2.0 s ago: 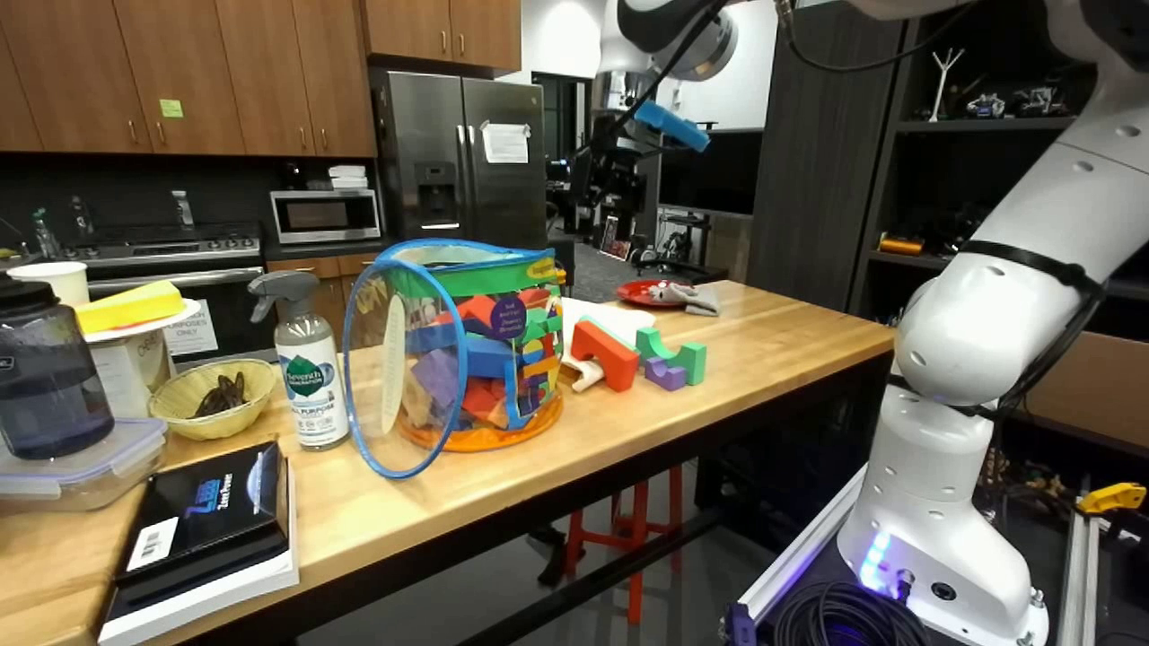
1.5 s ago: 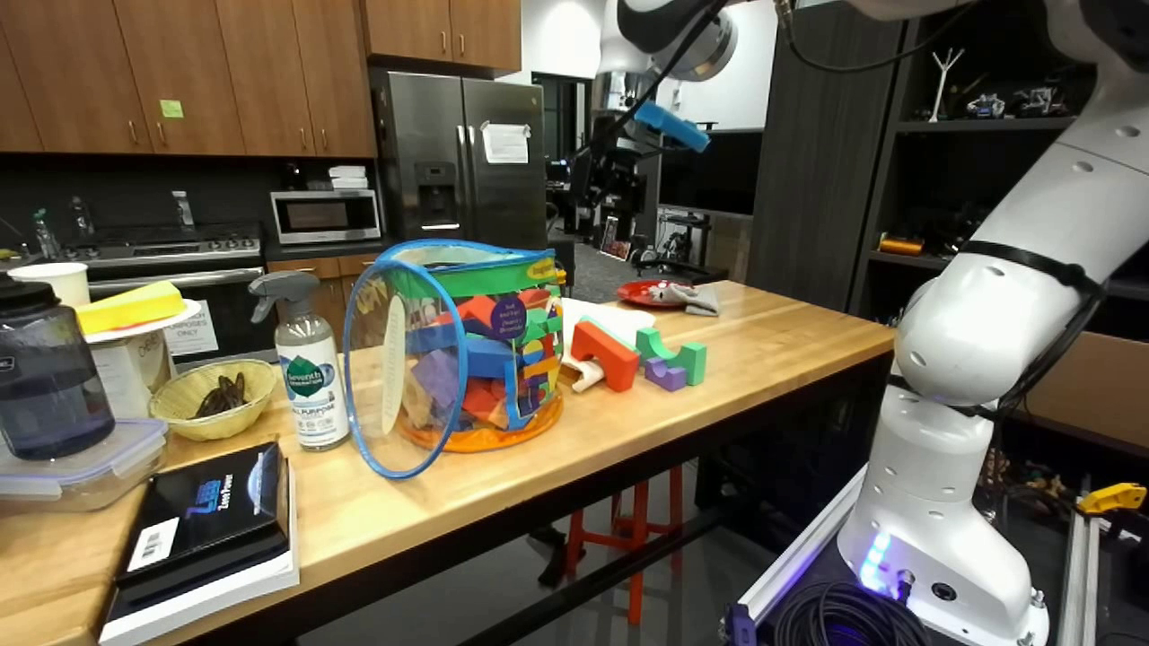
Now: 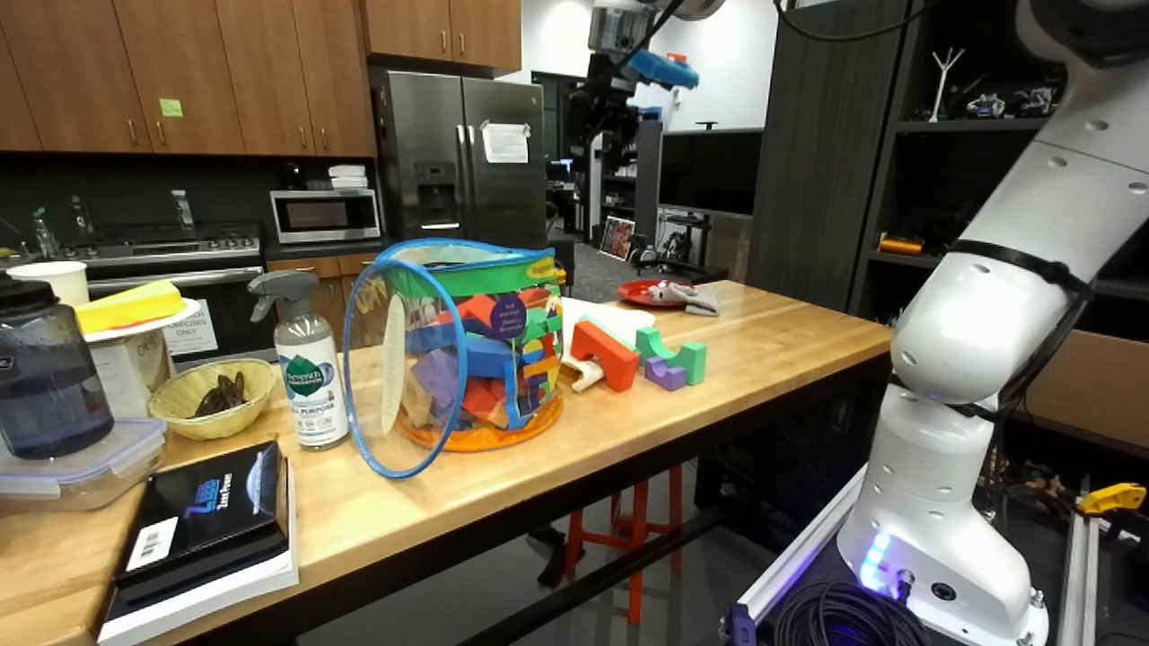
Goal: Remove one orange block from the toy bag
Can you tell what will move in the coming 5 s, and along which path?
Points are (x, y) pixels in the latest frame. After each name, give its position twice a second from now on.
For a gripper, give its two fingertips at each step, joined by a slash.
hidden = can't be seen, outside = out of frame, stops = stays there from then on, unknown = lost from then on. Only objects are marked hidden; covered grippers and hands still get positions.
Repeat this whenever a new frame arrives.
gripper: (610, 174)/(578, 175) (539, 156)/(509, 157) (480, 177)/(453, 182) (456, 213)/(431, 220) (482, 250)/(460, 261) (524, 272)/(499, 286) (518, 276)/(488, 293) (514, 271)/(485, 289) (511, 242)/(482, 258) (479, 258)/(451, 275) (479, 277)/(455, 296)

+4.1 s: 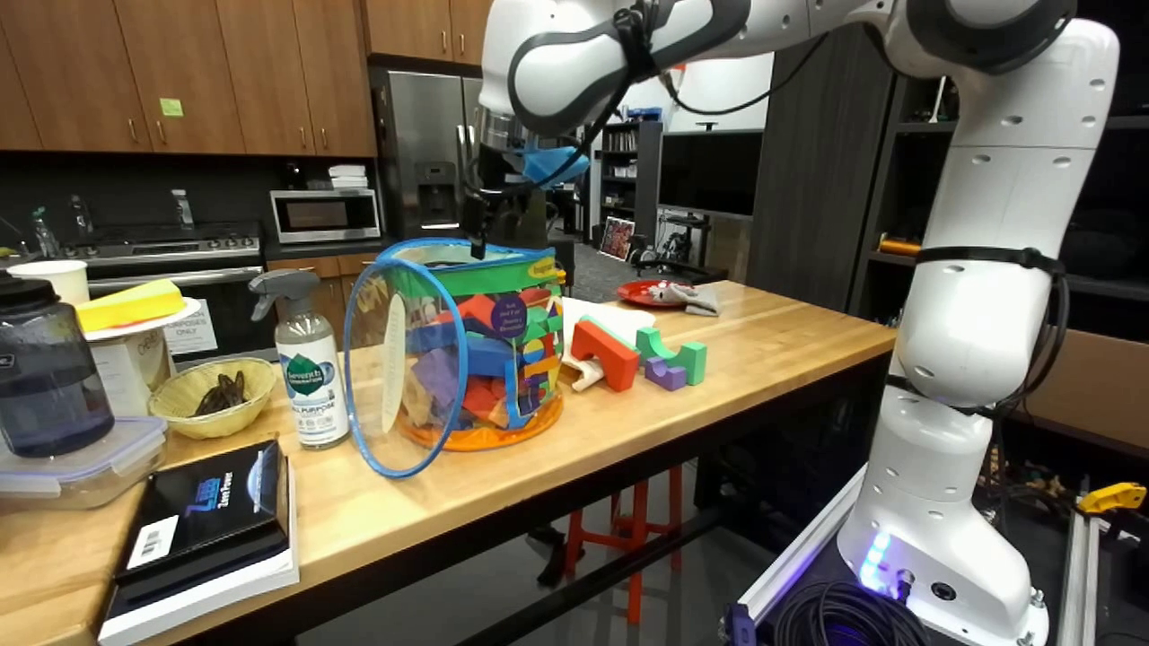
long orange block: (488, 314) (488, 314) (488, 314) (488, 315) (488, 317) (488, 318) (488, 319) (490, 319) (493, 303) (496, 281) (496, 252)
small green block: (528, 323) (528, 323) (528, 323) (528, 323) (528, 323) (528, 323) (528, 323) (531, 320) (528, 303) (524, 281) (521, 251)
gripper: (508, 242)/(479, 258) (477, 260)/(449, 278) (481, 280)/(457, 300) (496, 302)/(474, 324) (510, 305)/(491, 329) (512, 303)/(494, 328) (508, 310)/(492, 332) (502, 315)/(492, 330) (500, 310)/(491, 322) (488, 300)/(479, 310) (484, 265)/(475, 274)

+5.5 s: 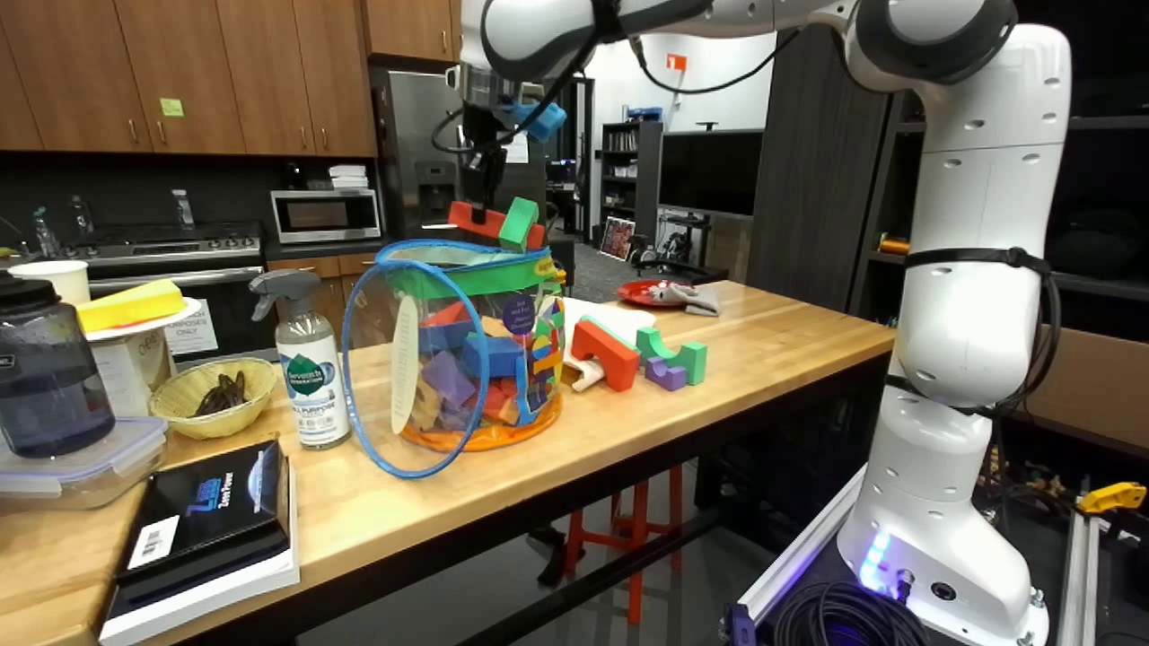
long orange block: (496, 224) (489, 194) (467, 224) (476, 211) (484, 197) (495, 193) (508, 205) (527, 216) (556, 222) (585, 228) (588, 244)
small green block: (519, 222) (510, 201) (490, 228) hidden hidden hidden hidden hidden hidden hidden hidden
gripper: (487, 215)/(479, 223) (481, 181)/(473, 190) (458, 213)/(451, 222) (455, 259)/(451, 271) (478, 213)/(481, 229) (471, 172)/(476, 190) (481, 198)/(480, 213) (521, 201)/(515, 211) (561, 208)/(553, 217) (577, 216)/(569, 224) (582, 234)/(574, 241)

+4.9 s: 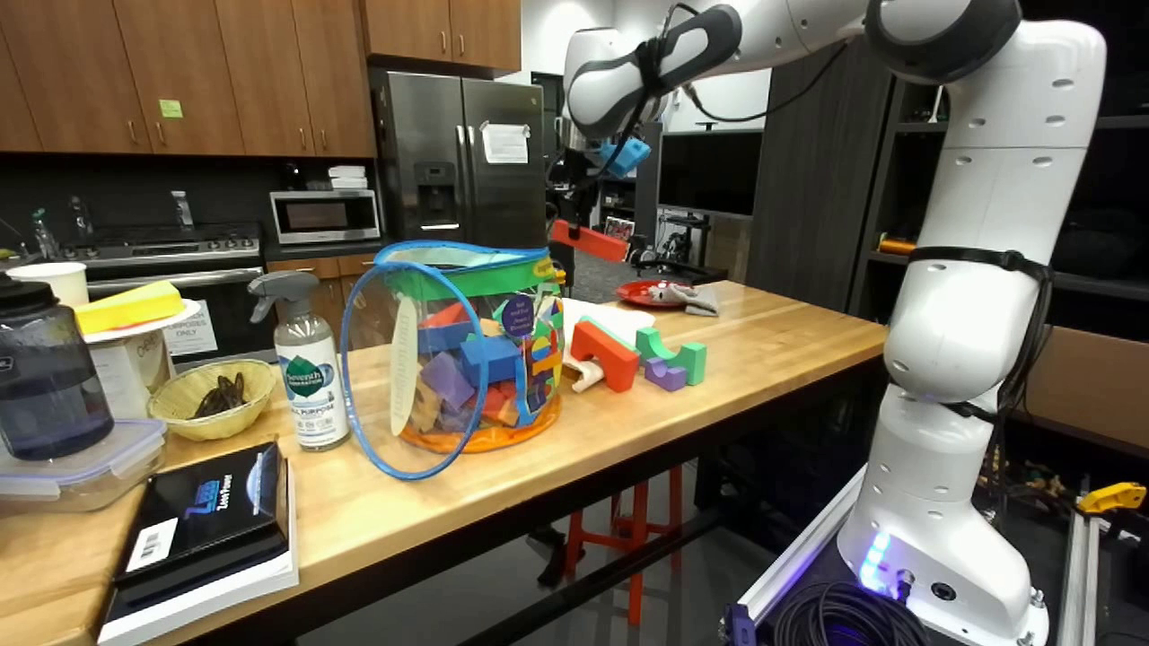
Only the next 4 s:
long orange block: (589, 240) (579, 265) (569, 282) (571, 284) (573, 287) (574, 289) (568, 297) (562, 318) hidden
gripper: (583, 231)/(575, 238) (574, 255)/(566, 262) (562, 268)/(554, 273) (567, 277)/(558, 281) (569, 279)/(559, 283) (571, 279)/(560, 282) (567, 280)/(555, 281) stops

